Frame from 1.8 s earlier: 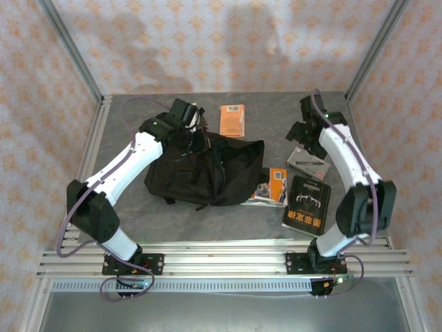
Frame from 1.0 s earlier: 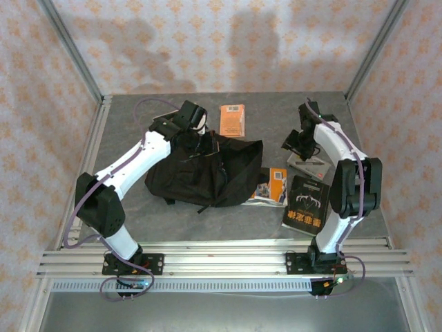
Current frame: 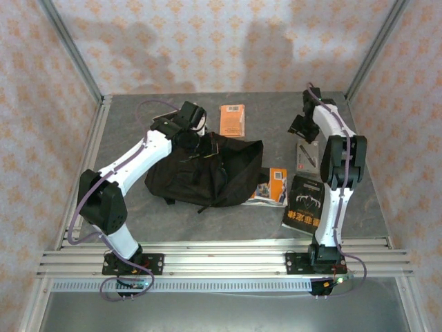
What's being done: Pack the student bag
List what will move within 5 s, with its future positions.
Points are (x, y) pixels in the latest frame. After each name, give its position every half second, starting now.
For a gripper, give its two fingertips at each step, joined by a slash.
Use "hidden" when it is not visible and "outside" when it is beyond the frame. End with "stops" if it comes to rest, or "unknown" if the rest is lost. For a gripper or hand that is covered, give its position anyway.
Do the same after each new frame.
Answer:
black backpack: (204, 171) (204, 171) (204, 171) (204, 171) (204, 170) (203, 166) (203, 163) (199, 160) (188, 159) stops
small grey book: (307, 157) (307, 157) (307, 157) (306, 155) (295, 152) (268, 151) (242, 150) (223, 157) (202, 163) (198, 164) hidden
robot's left gripper: (215, 152)/(215, 152) (215, 152)/(215, 152) (215, 154)/(215, 154) (215, 154)/(215, 154) (216, 153)/(216, 153) (214, 139)/(214, 139) (210, 126)/(210, 126) (202, 116)/(202, 116) (200, 116)/(200, 116) (200, 116)/(200, 116) (197, 130)/(197, 130)
robot's right gripper: (293, 134)/(303, 140) (308, 139)/(331, 146) (296, 158)/(319, 163) (294, 163)/(316, 167) (298, 150)/(313, 155) (271, 136)/(287, 142) (228, 148)/(242, 155) (208, 164)/(223, 169) (186, 161)/(206, 166) (186, 159)/(205, 165) (227, 153)/(231, 154)

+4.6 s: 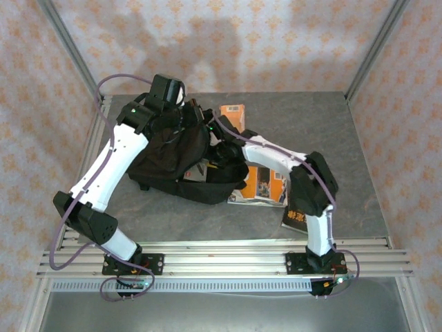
black backpack: (185, 159) (184, 159) (184, 160) (182, 160) (177, 161) (172, 161) stops
black book with orange title: (307, 205) (307, 205) (307, 205) (304, 204) (292, 198) (279, 192) (279, 192) (278, 192) (274, 186) (272, 184) (276, 183)
orange and white illustrated book: (258, 186) (258, 186) (258, 186) (256, 185) (244, 183) (231, 180) (231, 180) (230, 180) (225, 180) stops
robot's left gripper: (200, 117)/(200, 117) (197, 133)/(197, 133) (223, 142)/(236, 142) (273, 177)/(282, 179) (263, 193)/(268, 194) (258, 194)/(261, 194) (258, 194)/(258, 194) (257, 194)/(257, 194) (253, 193)/(253, 193) stops
robot's right gripper: (191, 159)/(206, 164) (234, 154)/(236, 155) (301, 179)/(324, 193) (303, 195)/(321, 213) (285, 183)/(298, 200) (290, 187)/(308, 203) (287, 189)/(305, 204) (279, 187)/(295, 201) (277, 177)/(289, 194) (271, 175)/(280, 191) (281, 188)/(282, 190)

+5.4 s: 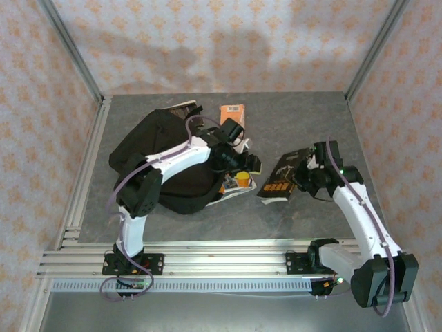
black book with orange title: (285, 176) (276, 142) (269, 128) (263, 140) (258, 153) (252, 165) (253, 165) (252, 150) (258, 151) (265, 157) (271, 163)
robot's left gripper: (249, 176)/(260, 173) (246, 161)/(259, 148) (247, 144)/(254, 124) (250, 138)/(253, 130) (247, 146)/(249, 142) (249, 154)/(254, 146) (252, 151)/(253, 149) (248, 140)/(249, 138) (242, 122)/(242, 119) (243, 132)/(247, 120) (198, 150)/(218, 148)
robot's right gripper: (288, 178)/(291, 180) (272, 141)/(273, 144) (274, 128)/(274, 131) (272, 151)/(273, 153) (269, 171)/(271, 172) (264, 170)/(265, 172) (265, 171)/(266, 172) (279, 157)/(285, 168) (267, 141)/(269, 156) (262, 140)/(263, 142) (277, 164)/(280, 166)

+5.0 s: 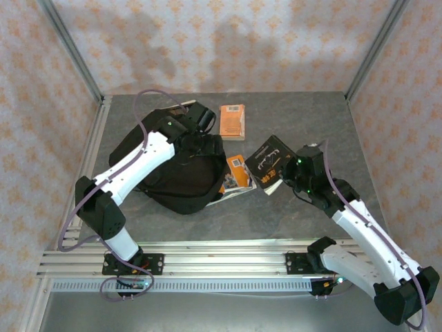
black backpack: (168, 161) (168, 161) (169, 162) (173, 164) (178, 168) (181, 170) (182, 171) (180, 170) (186, 169) (188, 160) (184, 162)
small grey book: hidden hidden hidden hidden (185, 178) (188, 179) (189, 178) (189, 178) (195, 179) (200, 168) (198, 165)
black book with orange title: (271, 163) (266, 169) (264, 170) (251, 158) (233, 151) (225, 151) (223, 150) (230, 156) (226, 159) (215, 142) hidden
robot's left gripper: (197, 150)/(218, 148) (189, 167)/(211, 165) (196, 169)/(206, 168) (194, 154)/(194, 154) (191, 144)/(191, 144) (187, 144)/(205, 137) (189, 159)/(209, 161) (188, 154)/(189, 154) (185, 141)/(186, 141) (176, 130)/(177, 130) (171, 126)/(172, 126)
robot's right gripper: (277, 164)/(280, 166) (271, 170)/(273, 172) (270, 170)/(272, 172) (262, 156)/(264, 158) (243, 150)/(246, 152) (232, 149)/(234, 151) (230, 146)/(232, 149) (237, 150)/(239, 152) (239, 157)/(241, 159) (225, 139)/(227, 141) (201, 147)/(204, 149)

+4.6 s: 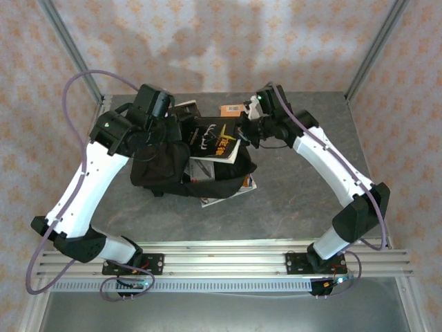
black backpack: (188, 159) (184, 163) (179, 166) (177, 168) (179, 168) (173, 164) (168, 162) (171, 165) stops
small grey book: (201, 166) (197, 165) (194, 164) (193, 163) (197, 160) (192, 153) (187, 148) (191, 150) stops
orange and white illustrated book: (224, 180) (224, 180) (224, 180) (224, 180) (224, 180) (224, 180) (223, 180) (220, 180) (217, 179) (215, 179) (235, 177)
robot's left gripper: (174, 128)/(175, 128) (171, 126)/(172, 126) (164, 129)/(165, 129) (162, 132)/(163, 131) (162, 135)/(162, 134) (151, 126)/(152, 126) (173, 142)/(174, 142) (192, 157)/(193, 157) (192, 160)/(193, 160) (192, 160)/(193, 160) (195, 157)/(196, 157)
robot's right gripper: (222, 136)/(225, 138) (194, 148)/(196, 150) (170, 147)/(187, 150) (222, 129)/(236, 132) (256, 165)/(267, 171) (254, 180)/(265, 186) (247, 183)/(261, 191) (243, 181)/(253, 186) (234, 165)/(244, 173) (228, 169)/(233, 173) (252, 169)/(254, 170)

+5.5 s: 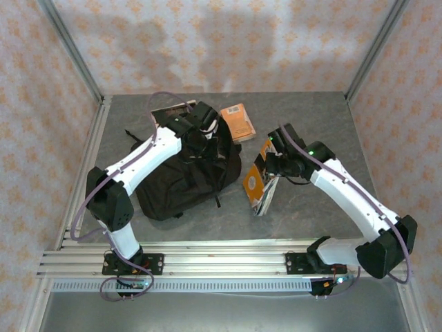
black backpack: (185, 171) (189, 172) (193, 173) (197, 174) (202, 174) (205, 174) (206, 177) stops
small grey book: hidden hidden hidden hidden hidden (227, 171) (231, 172) (233, 178) hidden hidden hidden
orange and white illustrated book: (262, 177) (251, 169) (241, 160) hidden hidden hidden hidden hidden hidden hidden hidden
robot's left gripper: (213, 155)/(214, 155) (208, 152)/(209, 152) (206, 144)/(207, 144) (208, 140)/(209, 140) (214, 135)/(215, 135) (221, 132)/(221, 132) (221, 144)/(222, 144) (243, 167)/(243, 167) (223, 145)/(237, 143) (219, 114)/(229, 108) (219, 125)/(227, 119)
robot's right gripper: (271, 167)/(274, 167) (279, 164)/(282, 164) (266, 138)/(269, 138) (253, 157)/(254, 158) (237, 152)/(238, 154) (208, 163)/(220, 170) (254, 152)/(273, 160) (276, 144)/(296, 153) (262, 136)/(283, 143) (257, 116)/(272, 125) (256, 115)/(268, 125)

